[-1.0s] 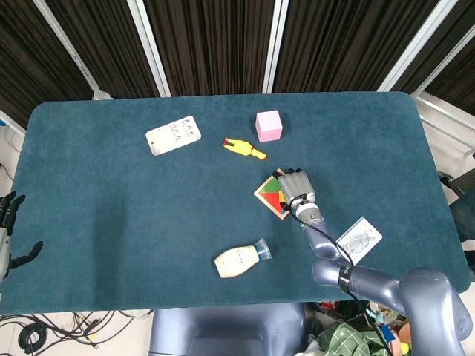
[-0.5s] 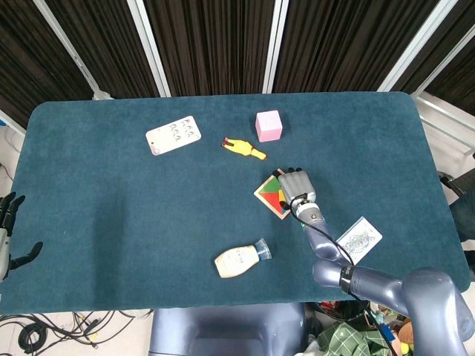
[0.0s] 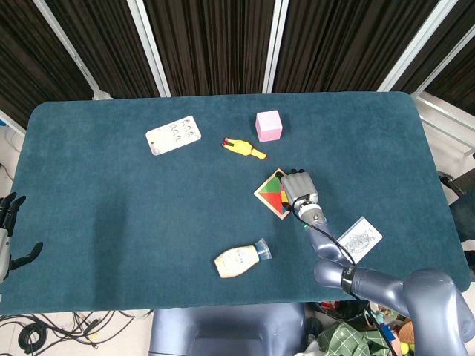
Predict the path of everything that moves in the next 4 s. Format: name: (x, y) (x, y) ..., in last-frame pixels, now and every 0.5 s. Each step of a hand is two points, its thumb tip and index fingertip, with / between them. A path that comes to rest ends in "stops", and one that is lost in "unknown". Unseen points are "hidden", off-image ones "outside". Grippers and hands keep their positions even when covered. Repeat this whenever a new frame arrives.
right robot hand: (285, 203)/(278, 177) (285, 204)/(279, 177) (283, 205)/(276, 177) (283, 204)/(276, 177) (283, 205)/(275, 178) (282, 206)/(275, 179) (284, 204)/(277, 177) (286, 203)/(279, 175) (297, 197)/(290, 166)

